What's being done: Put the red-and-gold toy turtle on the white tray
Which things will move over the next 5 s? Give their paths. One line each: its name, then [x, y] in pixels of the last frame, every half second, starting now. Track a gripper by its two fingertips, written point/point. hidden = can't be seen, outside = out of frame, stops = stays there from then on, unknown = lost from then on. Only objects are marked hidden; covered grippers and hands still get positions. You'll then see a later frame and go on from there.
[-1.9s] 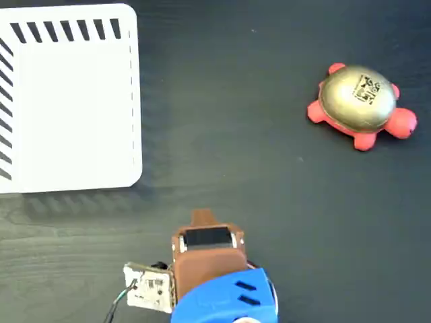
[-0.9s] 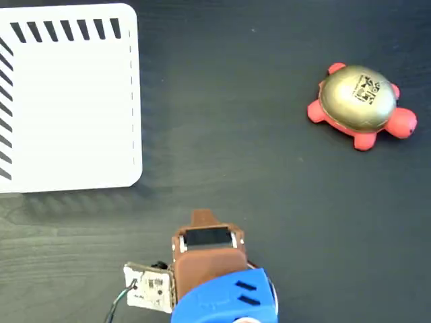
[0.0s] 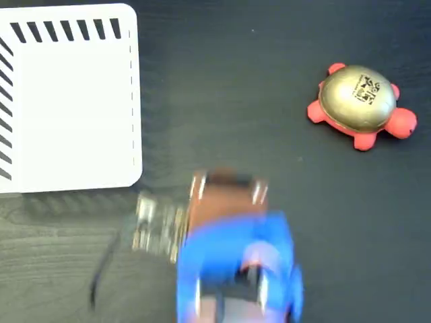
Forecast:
robot gripper: [221, 183]/[222, 172] [265, 154]/[268, 143] [310, 126]/[314, 114] [348, 103]/[354, 89] [363, 105]/[373, 81] [365, 113]/[381, 73] [358, 125]/[382, 65] [356, 126]/[383, 58] [352, 126]/[378, 56] [349, 126]/[374, 56] [348, 127]/[372, 60]

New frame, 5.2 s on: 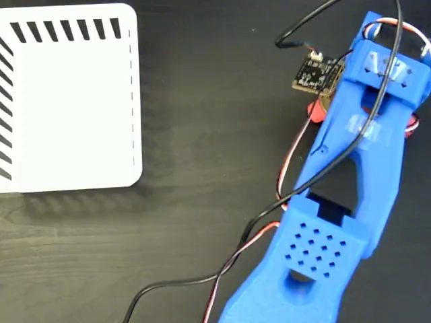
red-and-gold toy turtle: [361, 106] [359, 111] [355, 100] [350, 88] [193, 48] [58, 46] [65, 74] [66, 94] [57, 90] [51, 94] [58, 101]
robot gripper: [348, 128]/[371, 63] [348, 127]/[367, 78] [344, 118]/[362, 66] [340, 108]/[357, 53] [189, 73]/[184, 13] [62, 72]/[43, 16] [69, 99]/[49, 45] [69, 119]/[47, 67] [61, 116]/[38, 64] [56, 118]/[31, 68] [57, 118]/[31, 54]

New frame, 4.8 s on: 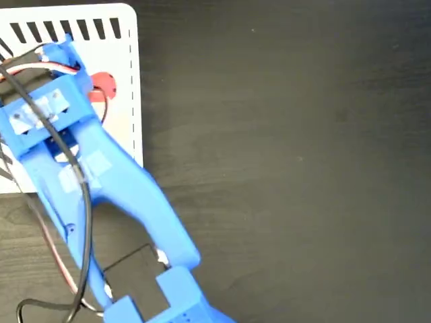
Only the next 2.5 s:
red-and-gold toy turtle: [52, 94] [68, 112] stops
robot gripper: [57, 118]/[32, 67] [58, 118]/[29, 35] [86, 105]/[65, 43] [116, 90]/[104, 55] [146, 98]/[141, 83] [177, 171]/[174, 160]

